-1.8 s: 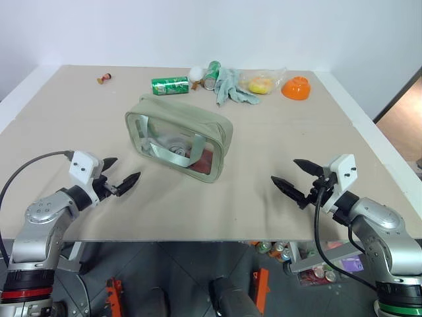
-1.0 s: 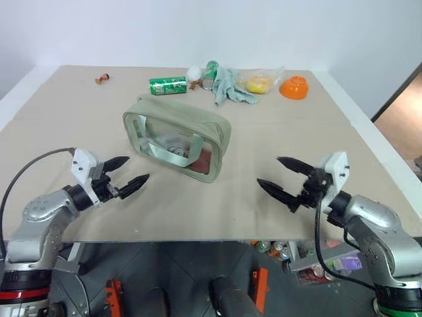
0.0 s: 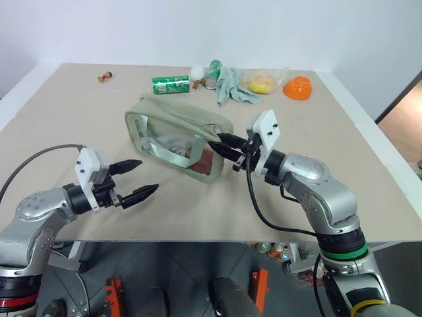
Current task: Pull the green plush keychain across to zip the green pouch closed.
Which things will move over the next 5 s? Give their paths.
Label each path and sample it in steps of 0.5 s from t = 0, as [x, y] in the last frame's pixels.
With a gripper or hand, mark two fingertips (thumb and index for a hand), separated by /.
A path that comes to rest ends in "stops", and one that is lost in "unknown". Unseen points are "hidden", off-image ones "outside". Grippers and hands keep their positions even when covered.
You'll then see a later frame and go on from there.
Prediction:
green zip pouch with clear window: [179, 138] [198, 140] [215, 143] [225, 147] stops
left gripper: [143, 162]/[160, 185] [141, 161]/[158, 183] [141, 159]/[158, 181] [142, 151]/[159, 172] [140, 143]/[159, 162] [140, 140]/[158, 160] [139, 141]/[158, 161] [137, 135]/[157, 153] [145, 123]/[167, 134] [153, 122]/[173, 135] [161, 122]/[178, 137]
right gripper: [217, 134]/[208, 142] [240, 132]/[234, 139] [262, 135]/[258, 141] [276, 138]/[266, 153] [276, 138]/[263, 158] [270, 147]/[263, 154] [270, 143]/[262, 151] [268, 138]/[261, 146] [268, 140]/[261, 147] stops

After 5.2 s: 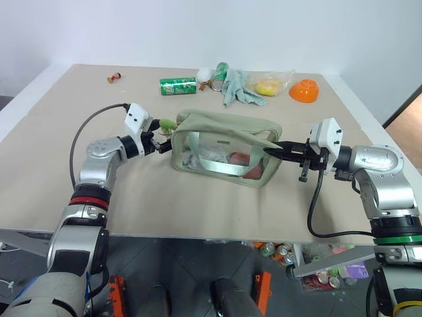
green zip pouch with clear window: [226, 147] [226, 147] [226, 147] [227, 146] [234, 141] [238, 138] [234, 140] stops
green plush keychain: [169, 126] [171, 129] [162, 94] [203, 93] [225, 91] [232, 97] [222, 97] [215, 100] stops
left gripper: [165, 122]/[179, 139] [173, 131]/[175, 134] [168, 96]/[169, 99] [208, 97]/[209, 100] [228, 95]/[229, 99] [235, 101]/[237, 105] [222, 93]/[231, 104] [206, 88]/[220, 113] [190, 92]/[206, 117] [173, 98]/[189, 119] [172, 108]/[187, 127]

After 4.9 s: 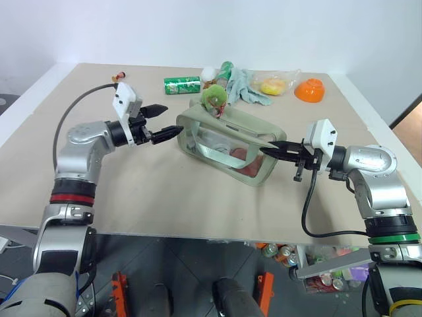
green zip pouch with clear window: [231, 141] [231, 141] [232, 140] [229, 142] [225, 144] [224, 145] [225, 143] [226, 143] [228, 144] stops
green plush keychain: [214, 97] [216, 97] [231, 111] [229, 113] [226, 114] [226, 116] [229, 115] [237, 115] [252, 112] [267, 108] [303, 102]
left gripper: [168, 108]/[184, 127] [186, 108]/[198, 126] [189, 115]/[191, 118] [184, 122]/[186, 125] [180, 130]/[182, 133] [180, 134]/[181, 137] [182, 138]/[184, 140] [183, 139]/[185, 141] stops
right gripper: [268, 142]/[259, 149] [267, 144]/[259, 151] [270, 143]/[262, 150] [269, 140]/[259, 152] [267, 137]/[256, 154] [301, 124]/[284, 149] [247, 108]/[236, 138] [233, 102]/[225, 130] [251, 101]/[245, 120] [270, 100]/[264, 110] [308, 94]/[303, 100]

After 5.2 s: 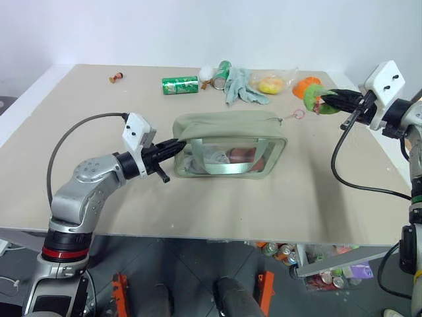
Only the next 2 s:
green plush keychain: [320, 100] [323, 126] [308, 151] [292, 160] [290, 158]
right gripper: [325, 91]/[320, 97] [326, 121]/[323, 126] [310, 148]/[307, 152] [295, 153]/[291, 159] [304, 125]/[289, 145]
human hand: outside [16, 181]/[42, 176] [24, 192]/[48, 190] [3, 195]/[22, 192] outside

